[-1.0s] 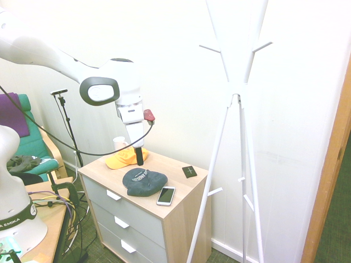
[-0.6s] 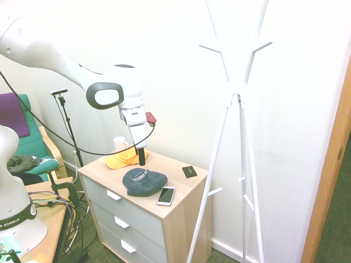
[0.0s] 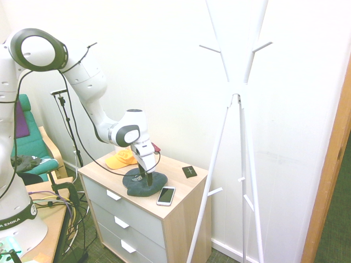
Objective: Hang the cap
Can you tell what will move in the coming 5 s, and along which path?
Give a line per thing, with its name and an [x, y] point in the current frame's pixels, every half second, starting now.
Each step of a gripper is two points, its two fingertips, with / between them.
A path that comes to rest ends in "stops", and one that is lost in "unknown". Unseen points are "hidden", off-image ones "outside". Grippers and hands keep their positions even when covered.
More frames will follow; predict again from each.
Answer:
dark gray baseball cap: [144, 182] [144, 182] [144, 182] [144, 182] [148, 178] [168, 156] [182, 110] [195, 42] [198, 56] [200, 68] [203, 79]
gripper: [150, 185]/[143, 178] [151, 188]/[144, 181] [152, 189]/[145, 183] [149, 187]/[146, 185] [149, 185]/[149, 185] [159, 142]/[159, 142] [175, 87]/[175, 87] [185, 11]/[185, 11] [188, 30]/[188, 30] [189, 36]/[188, 41] [190, 32]/[187, 46]

